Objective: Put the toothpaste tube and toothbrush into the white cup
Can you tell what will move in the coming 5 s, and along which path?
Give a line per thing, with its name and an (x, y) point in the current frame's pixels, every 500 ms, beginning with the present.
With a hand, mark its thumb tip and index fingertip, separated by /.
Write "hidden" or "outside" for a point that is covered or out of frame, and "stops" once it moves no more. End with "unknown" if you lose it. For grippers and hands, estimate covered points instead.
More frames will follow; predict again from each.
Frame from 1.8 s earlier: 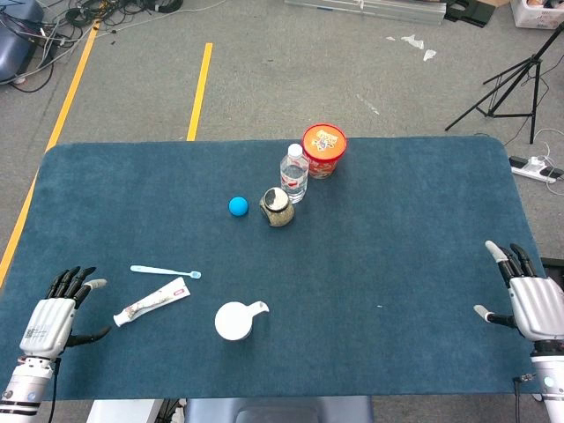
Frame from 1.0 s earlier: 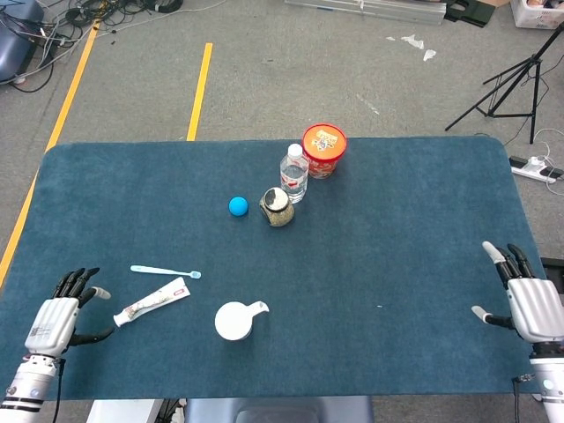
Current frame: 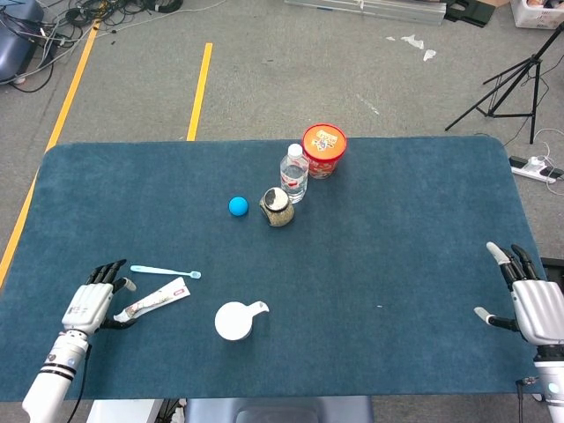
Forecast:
white toothpaste tube: (155, 300) (155, 301) (154, 302) (154, 302) (153, 300) (151, 298) (144, 297) (132, 297) (113, 298) (106, 296) (118, 295)
left robot hand: (136, 320)/(134, 289) (134, 318)/(131, 290) (132, 317)/(128, 292) (133, 316)/(130, 296) (134, 312)/(130, 297) (132, 309)/(126, 296) (124, 306)/(119, 294) (117, 305)/(112, 293) (111, 305)/(105, 291) (105, 304)/(99, 289) (118, 304)/(113, 288)

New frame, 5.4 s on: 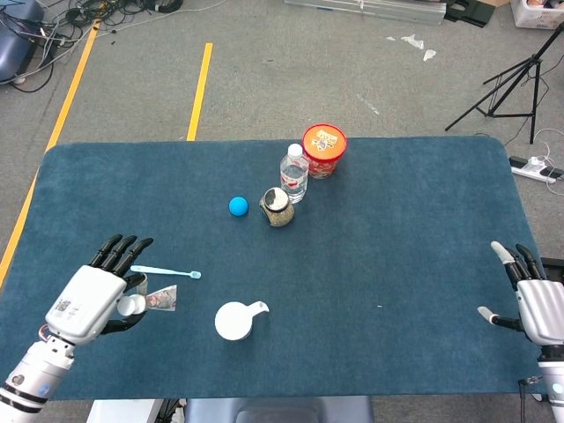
white toothpaste tube: (145, 301) (179, 304) (193, 305) (206, 314) (218, 323) (223, 326) (230, 327) (235, 325) stops
left robot hand: (145, 311)/(142, 295) (179, 313)/(177, 296) (191, 316)/(191, 298) (203, 325)/(204, 307) (215, 334)/(217, 317) (222, 337)/(225, 318) (230, 337)/(234, 319) (231, 332)/(243, 307) (220, 324)/(240, 290) (183, 308)/(199, 262) (153, 290)/(164, 249)

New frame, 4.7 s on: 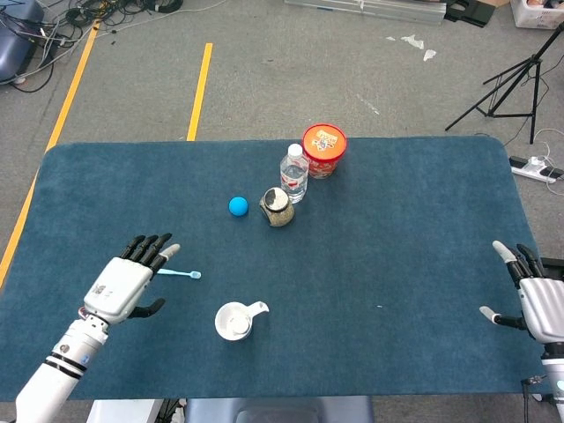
left robot hand: (164, 300)/(178, 248) (146, 284)/(155, 249) (151, 277)/(161, 250) (151, 276)/(157, 256) (152, 277)/(158, 255) (155, 277)/(159, 260) (156, 278)/(157, 262) (155, 277)/(155, 263) (155, 277)/(154, 265) stops
right robot hand: (481, 308)/(494, 242) (484, 305)/(499, 240) (483, 301)/(497, 236) (485, 297)/(500, 233) stops

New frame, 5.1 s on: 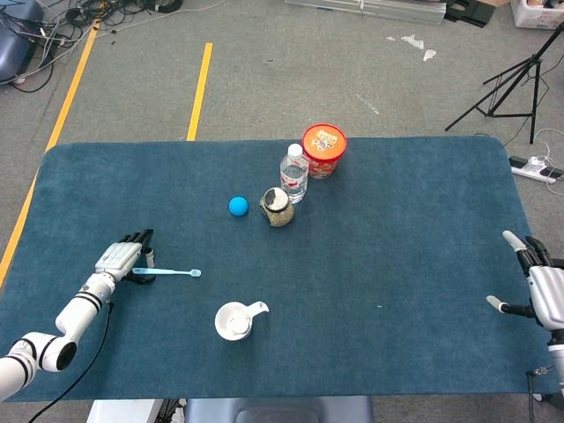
light blue toothbrush: (165, 271) (164, 271) (158, 269) (147, 272) (138, 273) (134, 274) (133, 274) (126, 275) (144, 287) (176, 297) (190, 302)
left robot hand: (154, 277)/(151, 267) (152, 277)/(148, 268) (145, 276)/(141, 267) (136, 278)/(132, 269) (128, 279)/(124, 269) (126, 280)/(122, 270) (126, 279)/(122, 270) (119, 281)/(114, 271) (137, 293)/(132, 283) (169, 303)/(167, 292) (184, 308)/(182, 297)

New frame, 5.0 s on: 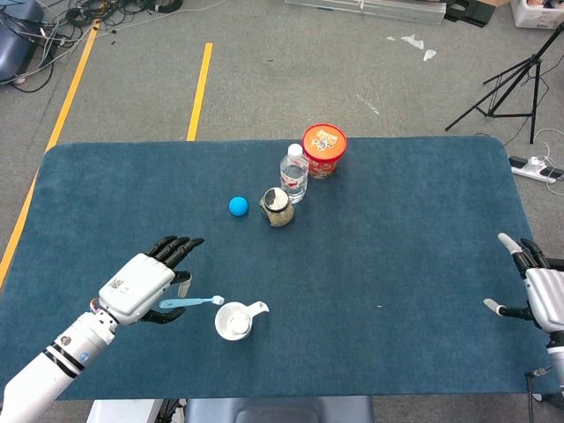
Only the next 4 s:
light blue toothbrush: (190, 302) (202, 308) (210, 313) (216, 315) (222, 318) (227, 325) (229, 333) stops
left robot hand: (184, 308)/(182, 297) (197, 315)/(195, 303) (205, 320)/(204, 308) (211, 322)/(211, 310) (219, 325)/(220, 313) (227, 327)/(237, 308) (213, 320)/(235, 285) (170, 303)/(188, 256) (121, 301)/(130, 254)

